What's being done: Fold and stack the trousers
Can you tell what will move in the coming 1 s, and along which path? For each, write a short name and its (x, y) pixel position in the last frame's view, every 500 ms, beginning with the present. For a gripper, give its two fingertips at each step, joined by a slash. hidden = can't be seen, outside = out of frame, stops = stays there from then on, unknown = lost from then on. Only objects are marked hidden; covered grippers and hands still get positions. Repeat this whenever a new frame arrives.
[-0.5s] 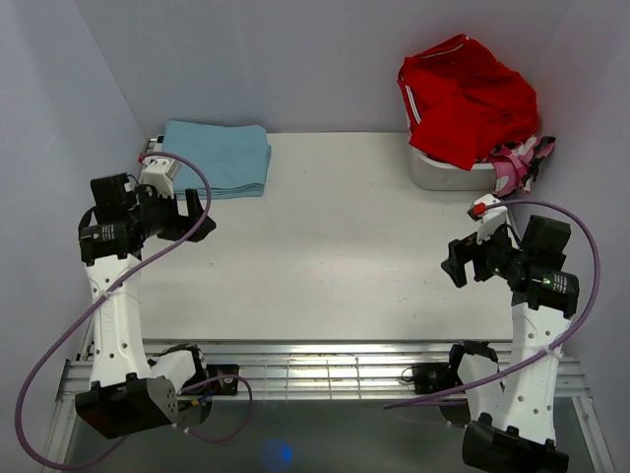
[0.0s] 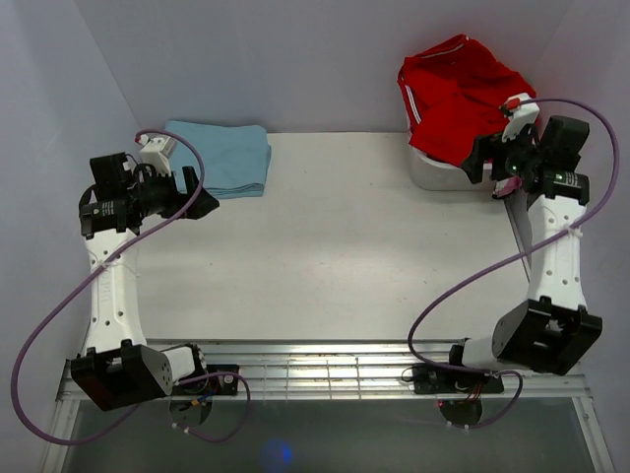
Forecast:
robot's left gripper: (191, 200)/(217, 202) (201, 216)/(225, 213) (201, 226)/(225, 221)
robot's right gripper: (460, 164)/(491, 154) (441, 101)/(469, 95) (437, 99)/(442, 98)

